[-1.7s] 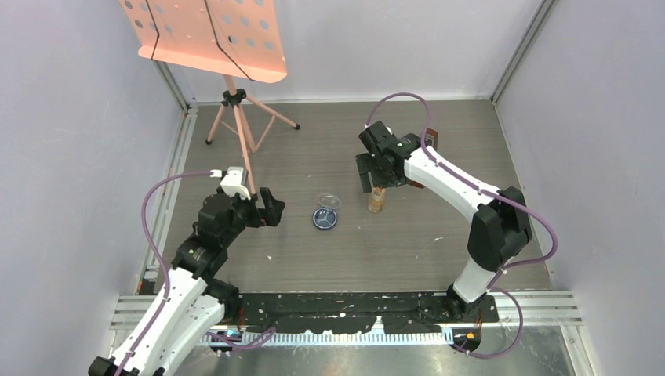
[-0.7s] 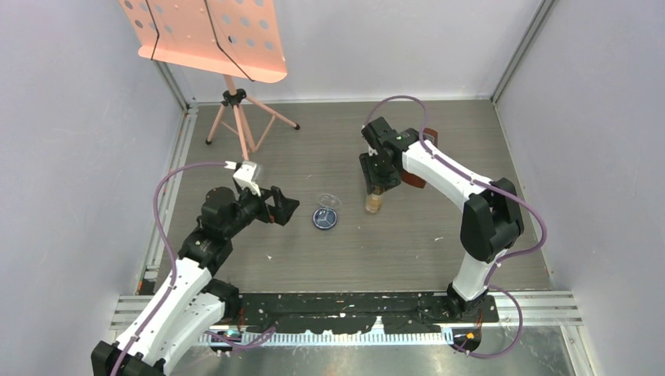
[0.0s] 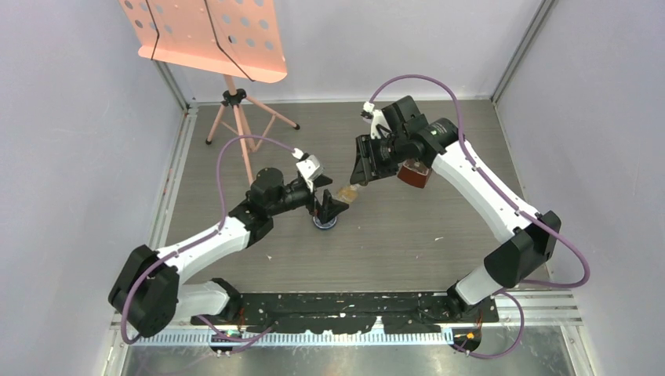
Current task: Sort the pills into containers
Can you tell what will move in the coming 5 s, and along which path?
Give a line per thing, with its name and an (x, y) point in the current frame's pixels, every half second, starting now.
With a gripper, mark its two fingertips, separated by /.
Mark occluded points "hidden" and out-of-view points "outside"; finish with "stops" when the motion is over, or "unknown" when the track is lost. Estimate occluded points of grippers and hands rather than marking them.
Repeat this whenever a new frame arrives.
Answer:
clear pill bottle: (348, 193) (344, 196) (337, 197) (329, 196) (327, 196) (326, 199) (326, 203) (326, 202) (318, 194) stops
orange bottle cap: (359, 186) (355, 189) (349, 192) (342, 190) (339, 190) (339, 195) (339, 199) (339, 195) (330, 185) (327, 185) (331, 189)
robot's left gripper: (332, 181)/(348, 204) (354, 188)/(359, 206) (349, 193)/(353, 208) (338, 187)/(344, 203) (335, 188)/(342, 203) (335, 189)/(341, 204) (336, 202)/(338, 218) (331, 199)/(335, 215) (322, 182)/(329, 198) (321, 182)/(329, 197) (325, 192)/(331, 208)
robot's right gripper: (352, 182)/(363, 180) (347, 189)/(357, 187) (345, 190)/(357, 188) (339, 187)/(355, 186) (337, 186)/(346, 185) (337, 189)/(344, 187) (341, 204)/(343, 194) (340, 192)/(352, 170) (321, 183)/(340, 182) (325, 184)/(334, 184) (331, 196)/(334, 186)

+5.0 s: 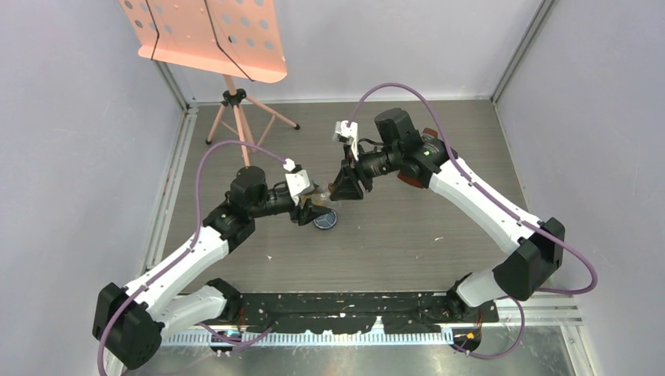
clear pill bottle: (319, 198) (318, 195) (317, 193) (318, 193) (316, 193) (315, 197) (314, 207) (307, 207) (307, 211) (307, 214) (311, 217)
orange bottle cap: (331, 189) (328, 186) (327, 184) (328, 185) (327, 186) (330, 183) (338, 175) hidden hidden (390, 215) (390, 215)
robot's left gripper: (325, 192)/(331, 209) (320, 188)/(326, 204) (316, 185)/(323, 201) (318, 184)/(325, 200) (318, 182)/(326, 198) (322, 188)/(327, 205) (323, 197)/(327, 213) (308, 199)/(317, 212) (303, 208)/(314, 219) (307, 216)/(317, 227) (309, 226)/(319, 235)
robot's right gripper: (332, 197)/(334, 186) (327, 174)/(340, 158) (315, 175)/(333, 181) (316, 177)/(330, 182) (322, 185)/(331, 186) (330, 192)/(332, 180) (337, 177)/(341, 162) (366, 186)/(379, 182) (384, 219)/(397, 216) (372, 212)/(396, 206) (361, 205)/(380, 201)

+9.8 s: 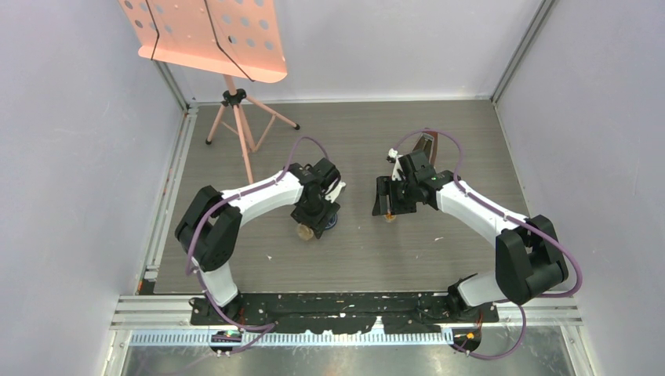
clear pill bottle: (312, 225) (311, 227) (310, 228) (311, 222) (312, 207) (311, 183) (310, 163) (307, 164) (313, 184) (316, 197) (320, 199)
robot's left gripper: (307, 227)/(319, 235) (307, 228)/(319, 236) (304, 230)/(316, 238) (305, 222)/(318, 230) (305, 207)/(317, 217) (309, 174)/(322, 185) (310, 152)/(325, 162) (302, 149)/(318, 159) (318, 173)/(329, 189) (323, 187)/(332, 204) (327, 190)/(335, 207)
robot's right gripper: (374, 213)/(391, 213) (374, 213)/(391, 212) (374, 213)/(391, 212) (374, 213)/(391, 213) (375, 209)/(397, 208) (380, 199)/(406, 196) (383, 203)/(407, 200) (386, 214)/(406, 211) (382, 220)/(401, 216) (385, 218)/(398, 215) (368, 184)/(379, 181)

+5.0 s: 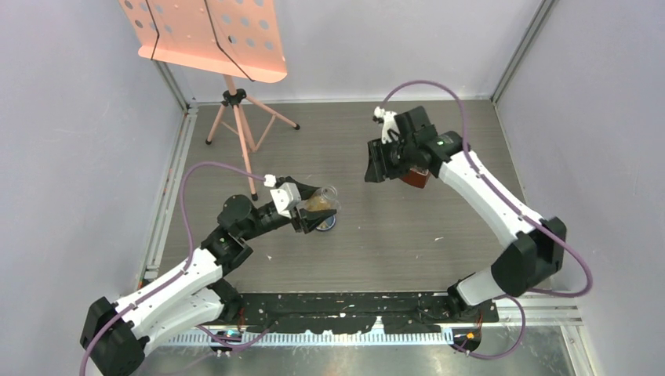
orange bottle cap: hidden hidden (340, 197) (338, 197) (336, 198) (336, 200) (334, 201) (334, 205) hidden (331, 187) (333, 196)
robot's left gripper: (327, 191)/(335, 208) (330, 203)/(334, 221) (330, 205)/(334, 223) (329, 203)/(333, 220) (329, 203)/(333, 220) (328, 202)/(333, 220) (328, 203)/(333, 221) (326, 202)/(331, 219) (320, 189)/(329, 204) (320, 180)/(329, 196) (327, 195)/(332, 213)
robot's right gripper: (366, 180)/(378, 176) (349, 198)/(355, 189) (339, 209)/(343, 197) (336, 210)/(341, 198) (333, 210)/(338, 198) (334, 212)/(339, 200) (332, 214)/(336, 202) (329, 212)/(336, 202) (320, 194)/(332, 193) (312, 184)/(337, 186) (335, 195)/(348, 173)

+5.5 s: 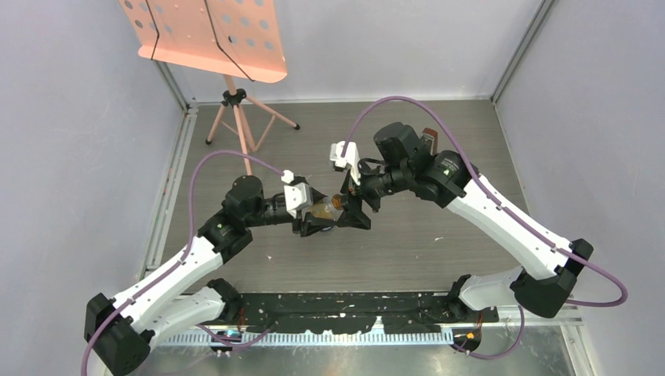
clear pill bottle: (326, 209) (325, 206) (323, 202) (324, 199) (324, 196) (325, 195) (325, 197) (323, 196) (319, 192) (315, 186) (317, 187)
orange bottle cap: (338, 201) (336, 199) (333, 195) (333, 191) (333, 188) (333, 187) (334, 189) (332, 189) (328, 187) hidden hidden
robot's left gripper: (333, 202)/(336, 220) (334, 202)/(337, 220) (329, 189)/(336, 205) (322, 174)/(332, 188) (326, 182)/(333, 198) (332, 190)/(335, 208) (332, 191)/(335, 209) (331, 192)/(334, 209) (329, 189)/(332, 206) (326, 176)/(332, 193) (325, 178)/(330, 196)
robot's right gripper: (337, 223)/(341, 192) (336, 212)/(338, 197) (326, 197)/(335, 189) (309, 178)/(333, 178) (329, 176)/(345, 159) (335, 200)/(338, 170) (330, 209)/(330, 183) (328, 203)/(329, 188) (322, 200)/(328, 186) (313, 188)/(332, 178) (317, 176)/(339, 158)

